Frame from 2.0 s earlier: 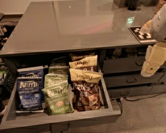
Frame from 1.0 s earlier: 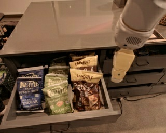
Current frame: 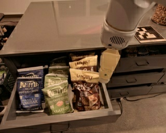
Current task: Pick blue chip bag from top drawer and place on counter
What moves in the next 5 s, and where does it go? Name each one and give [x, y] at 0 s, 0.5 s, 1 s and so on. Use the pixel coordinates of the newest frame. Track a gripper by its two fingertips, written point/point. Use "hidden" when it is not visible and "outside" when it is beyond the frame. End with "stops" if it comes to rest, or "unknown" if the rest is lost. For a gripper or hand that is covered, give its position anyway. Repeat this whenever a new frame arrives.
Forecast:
robot gripper: [103, 82]/[107, 36] [83, 78]/[87, 33] [69, 78]/[73, 35] [59, 80]/[63, 40] [50, 83]/[52, 45] [49, 84]/[51, 48] [46, 86]/[49, 55] [43, 90]/[46, 60] [41, 92]/[43, 64] [34, 94]/[37, 66] [31, 97]/[34, 69]

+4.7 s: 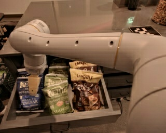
blue Kettle chip bag: [30, 95] [30, 95] [30, 95] [30, 95] [29, 95] [29, 95] [28, 98] [28, 100] stops
robot gripper: [33, 95]/[35, 67] [31, 98]/[33, 70] [30, 98]/[32, 71] [30, 98]/[33, 72] [32, 99]/[34, 74] [34, 100]/[36, 76] [34, 99]/[36, 81] [35, 96]/[36, 87] [36, 93]/[36, 90] stops

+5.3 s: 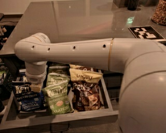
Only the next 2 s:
blue Kettle chip bag: [28, 97] [27, 95] [24, 94] [23, 93] [22, 90]
robot gripper: [36, 94]/[36, 90] [34, 92]/[34, 89] [31, 91]/[32, 88] [29, 89]/[30, 86] [28, 85]/[29, 82]

